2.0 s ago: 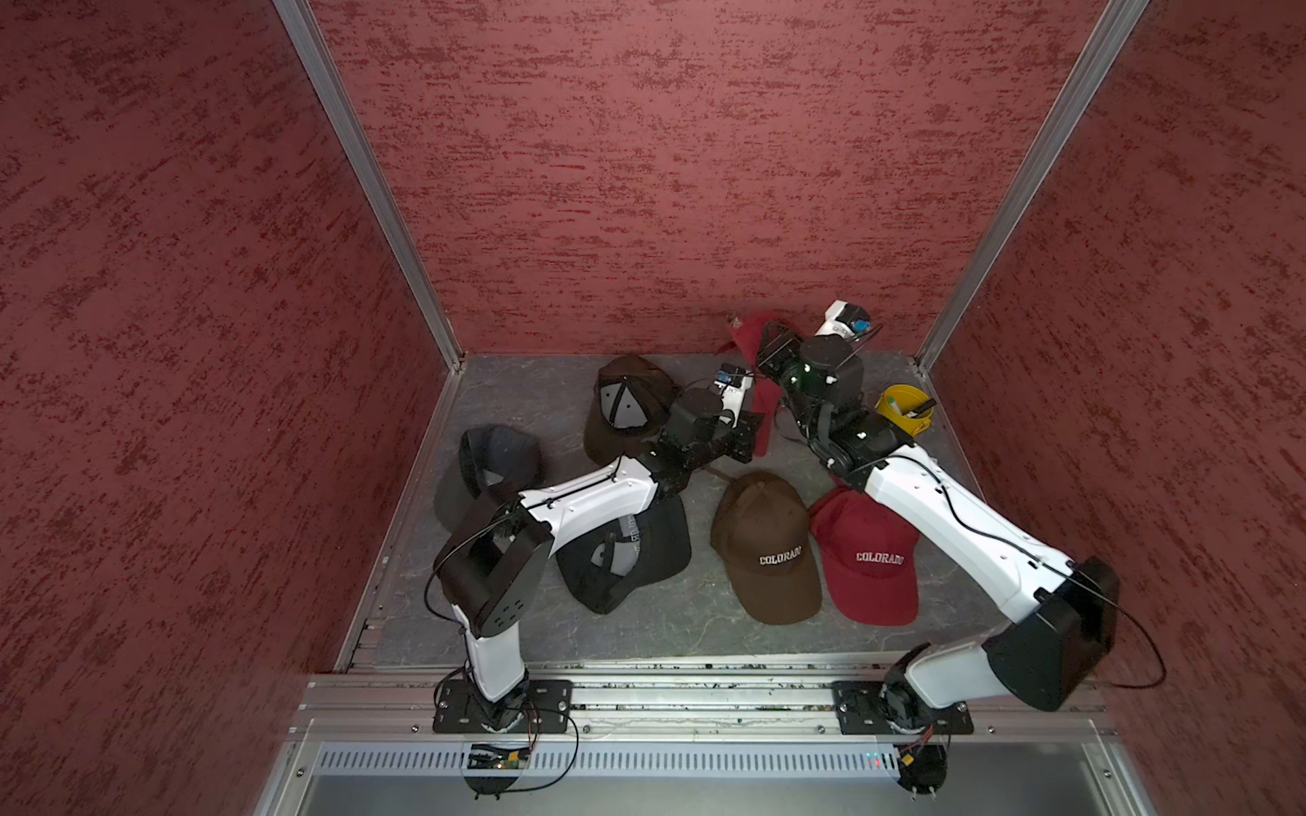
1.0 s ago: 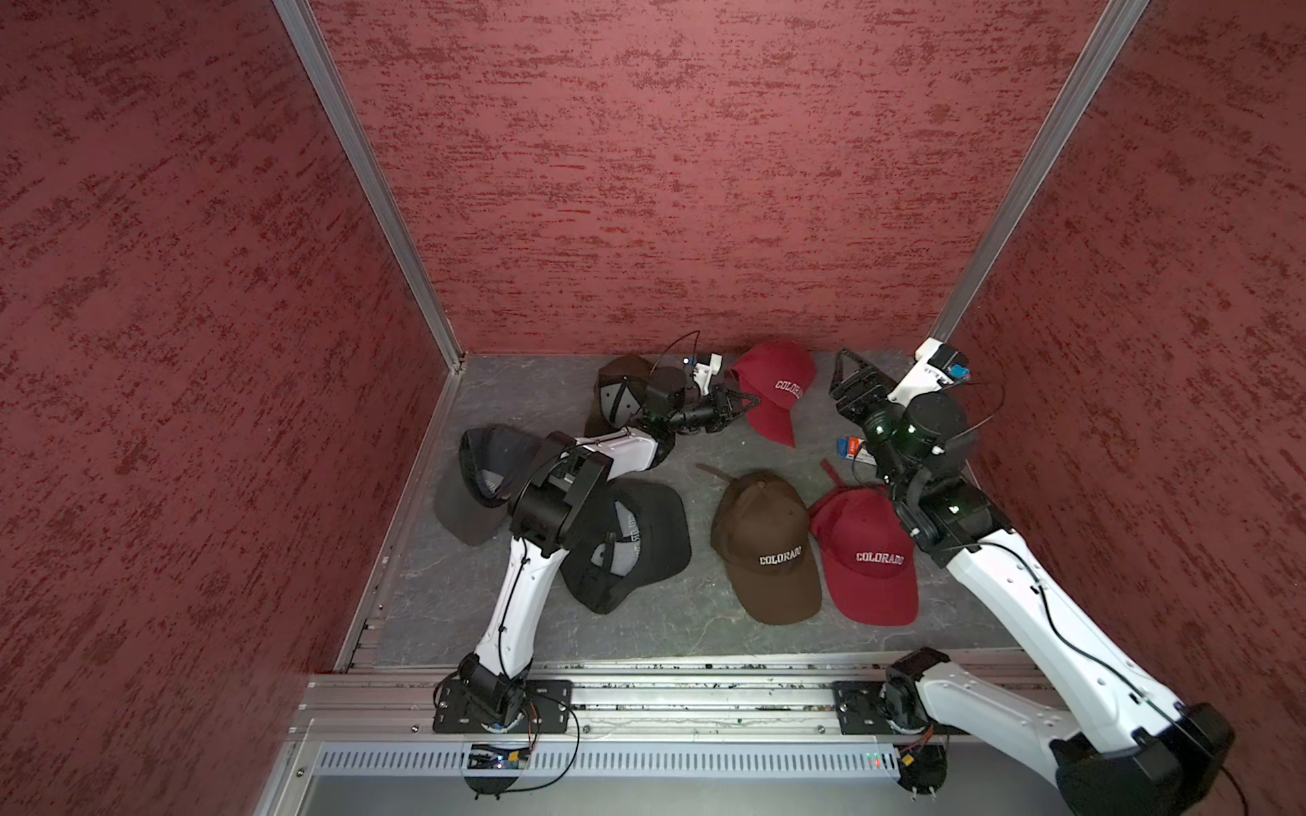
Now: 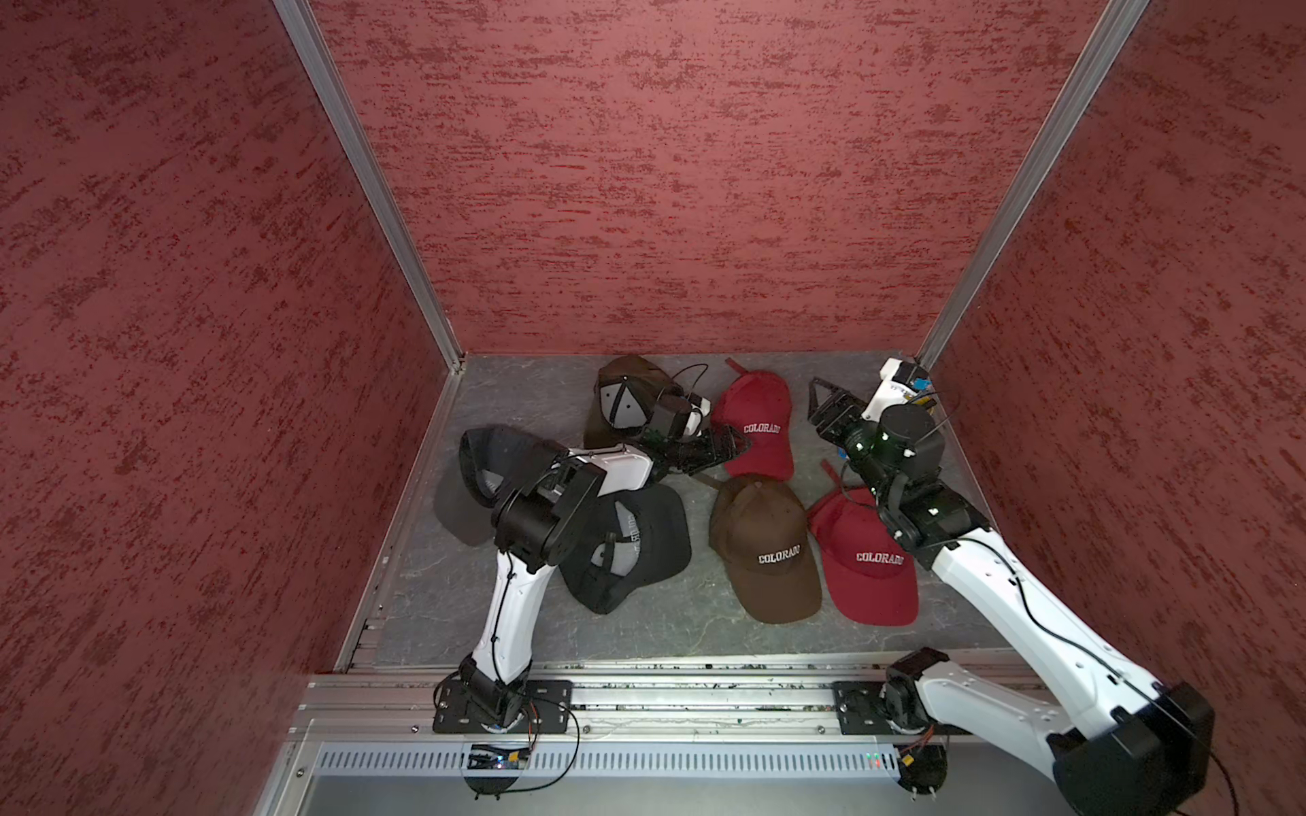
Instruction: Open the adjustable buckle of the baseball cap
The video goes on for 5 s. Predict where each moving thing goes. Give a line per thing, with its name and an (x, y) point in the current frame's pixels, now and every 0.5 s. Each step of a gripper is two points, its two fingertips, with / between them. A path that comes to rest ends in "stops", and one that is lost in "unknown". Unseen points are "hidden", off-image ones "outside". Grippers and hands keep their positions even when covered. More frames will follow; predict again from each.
dark gray baseball cap: (622, 543) (622, 543) (622, 543) (622, 543) (621, 543) (611, 539) (629, 483) (672, 449) (683, 445) stops
robot's left gripper: (721, 457)/(751, 444) (699, 422)/(740, 420) (597, 420)/(644, 412) (558, 445)/(607, 435) (555, 445)/(604, 439) (561, 440)/(605, 439) (585, 387)/(618, 402) (619, 420)/(642, 445) (631, 436)/(649, 459) (642, 431)/(658, 452) (658, 435)/(658, 435)
robot's right gripper: (813, 382)/(840, 397) (774, 400)/(804, 400) (648, 473)/(670, 446) (627, 502)/(642, 471) (615, 506)/(626, 478) (620, 507)/(621, 505) (644, 451)/(644, 450) (686, 418)/(686, 417) (696, 410)/(697, 409) stops

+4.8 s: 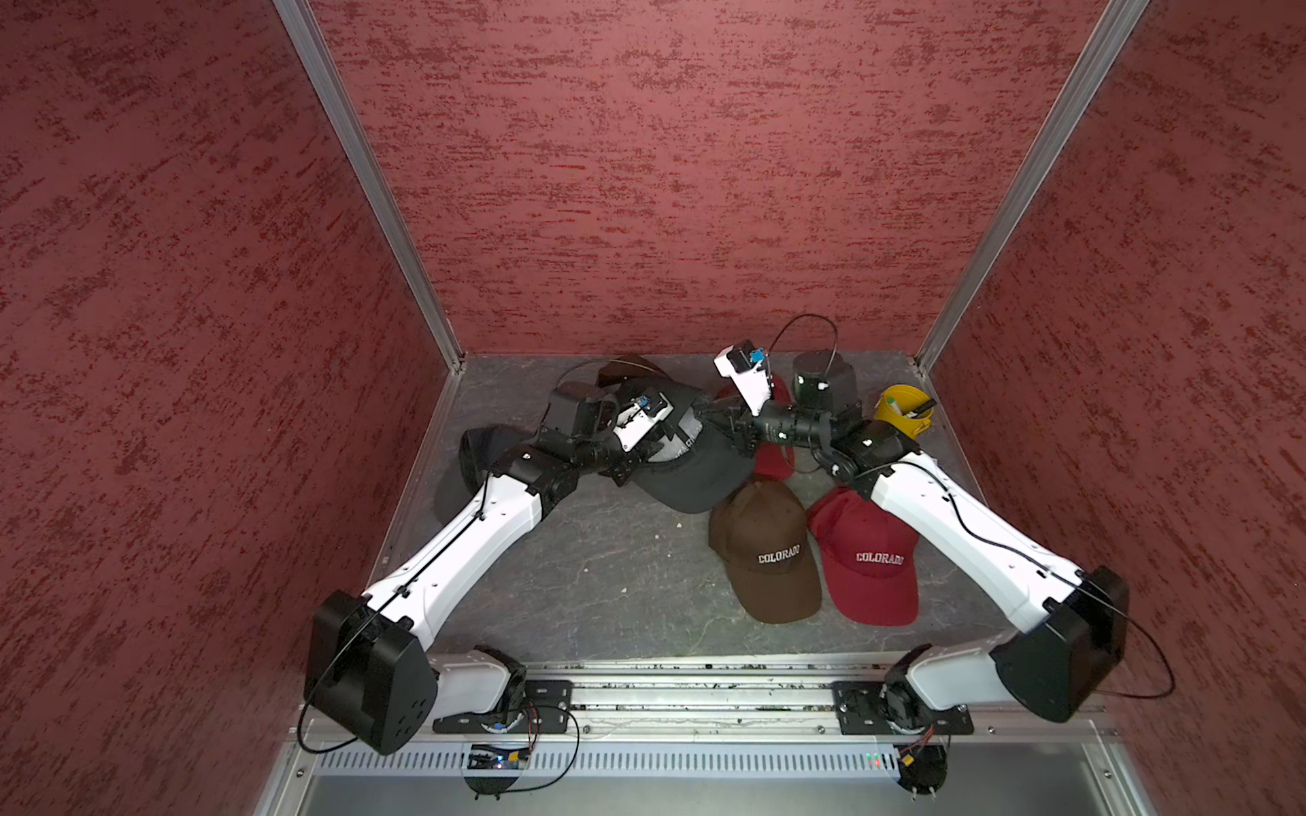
robot's left gripper: (651, 433)/(660, 446) (665, 441)/(666, 442) (667, 418)/(667, 419) (684, 403)/(685, 405) (695, 414)/(695, 415) (686, 413)/(701, 435) (688, 404)/(707, 429) (702, 395)/(712, 409) (702, 407)/(712, 420) (703, 417)/(703, 417) (687, 416)/(687, 417)
robot's right gripper: (698, 411)/(699, 410) (708, 411)/(709, 410) (720, 420)/(720, 419) (714, 409)/(727, 396) (700, 405)/(703, 402) (708, 394)/(708, 393) (699, 399)/(700, 398) (692, 404)/(693, 404) stops

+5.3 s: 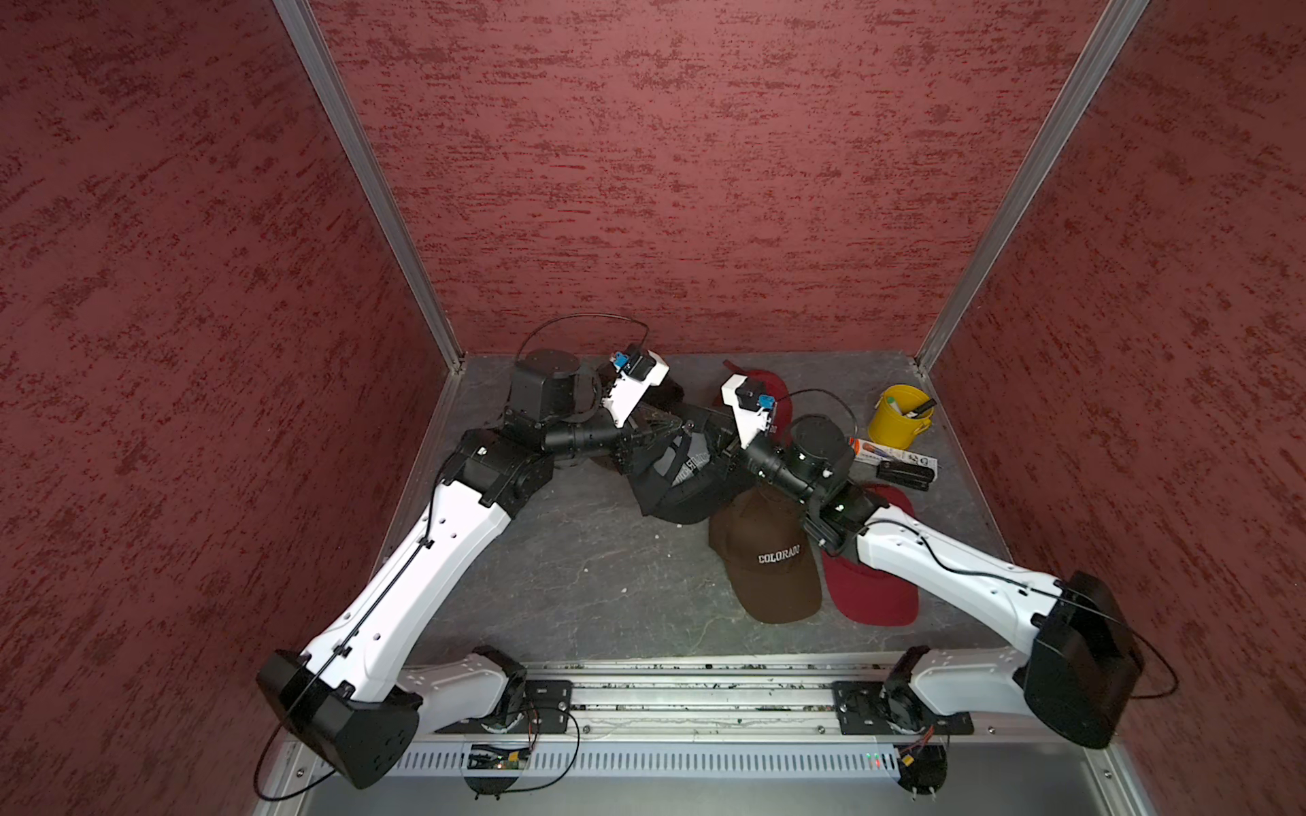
robot's left gripper: (679, 423)/(679, 423) (665, 413)/(679, 430) (666, 426)/(688, 454) (683, 421)/(702, 444) (690, 432)/(691, 433) (695, 426)/(695, 426) (701, 432)/(701, 432) stops

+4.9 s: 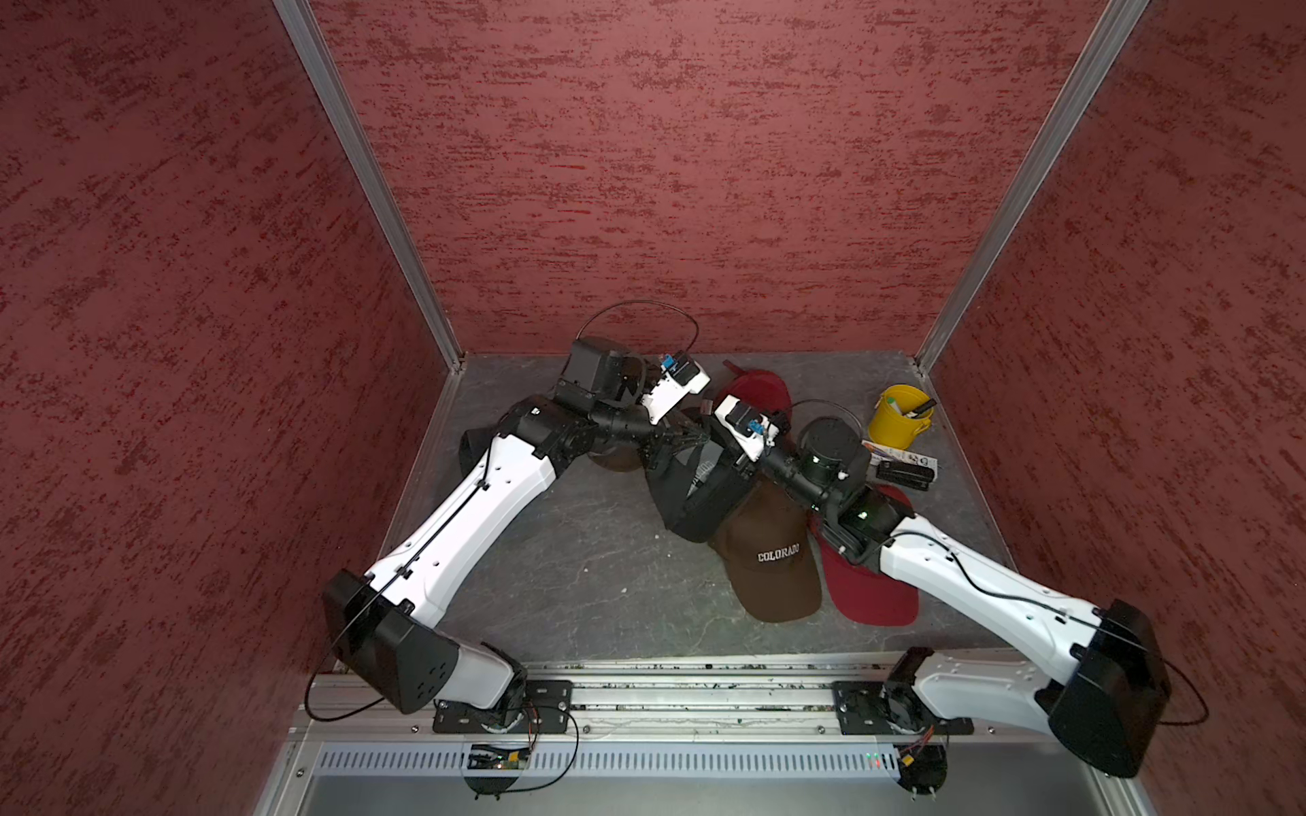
dark gray baseball cap: (700, 475) (694, 473) (697, 428) (704, 383) (727, 373) (727, 373) (741, 373) (736, 375) (741, 379) (731, 395) (717, 423)
robot's left gripper: (707, 437)/(707, 438) (706, 439)/(707, 440) (703, 435)/(704, 435) (667, 373)/(693, 395) (722, 406)/(751, 431) (730, 383)/(770, 401) (728, 391)/(768, 407) (724, 389)/(766, 407) (728, 392)/(764, 406) (739, 391)/(744, 393) (722, 406)/(723, 406)
robot's right gripper: (706, 416)/(713, 407) (707, 408)/(708, 407) (716, 373)/(717, 373) (737, 336)/(738, 336) (746, 329)/(747, 329) (751, 334)/(752, 334) (755, 335)/(756, 335) (754, 336)/(755, 337) (752, 344)/(753, 345) (749, 345)/(750, 346) (728, 348)/(747, 355)

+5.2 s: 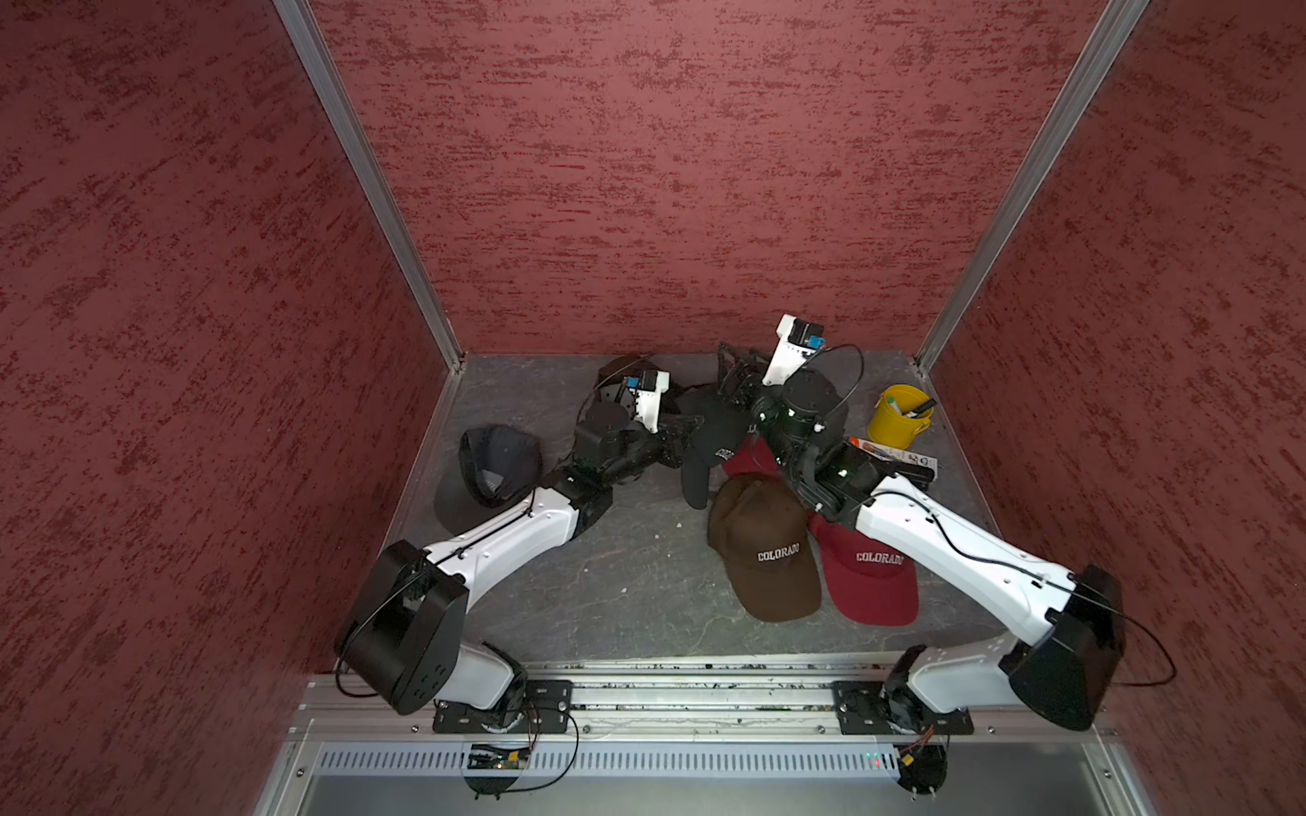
dark gray baseball cap: (712, 435) (681, 507) (667, 538) (664, 550) stops
brown cap with white lining: (633, 410) (633, 410) (633, 410) (633, 410) (633, 410) (633, 410) (633, 410) (631, 411) (638, 401) (651, 384) (658, 385)
robot's left gripper: (701, 419)/(702, 419) (664, 482)/(665, 482) (638, 520)/(642, 518) (612, 545)/(633, 535) (594, 522)/(637, 516) (568, 428)/(606, 423) (585, 406)/(617, 405) (603, 401)/(605, 401) (599, 394)/(601, 393) (613, 385)/(614, 384) (622, 386)/(623, 386)
robot's right gripper: (723, 345)/(750, 351) (738, 355)/(768, 358) (735, 384)/(764, 384) (731, 392)/(759, 393) (725, 394)/(755, 395) (729, 371)/(761, 372) (745, 366)/(779, 368) (745, 365)/(779, 367) (726, 373)/(759, 373) (708, 374)/(738, 370) (707, 374)/(726, 370)

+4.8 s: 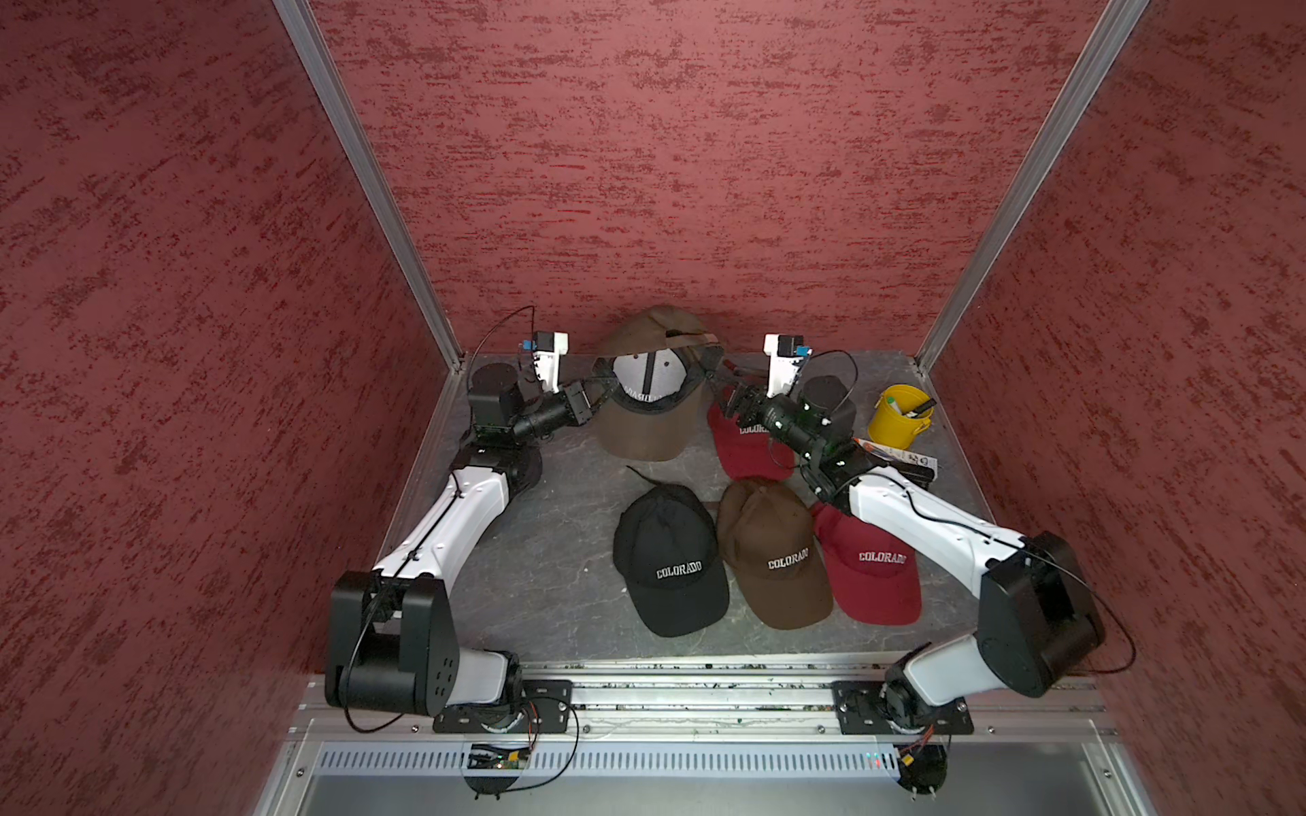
brown cap with white lining: (655, 384) (661, 388) (663, 396) (677, 404) (688, 414) (695, 423) (687, 434) (681, 440) stops
robot's left gripper: (616, 382)/(618, 382) (626, 388)/(628, 388) (628, 395)/(629, 395) (637, 402)/(638, 403) (636, 417)/(652, 421) (644, 372)/(665, 385) (689, 351)/(709, 366) (708, 369)/(724, 381) (713, 377)/(713, 378) (705, 379)/(706, 379) (698, 376)/(706, 384)
robot's right gripper: (709, 374)/(733, 371) (706, 378)/(721, 371) (711, 380)/(723, 370) (725, 369)/(729, 367) (740, 361)/(741, 361) (723, 366)/(724, 365) (693, 386)/(694, 386) stops

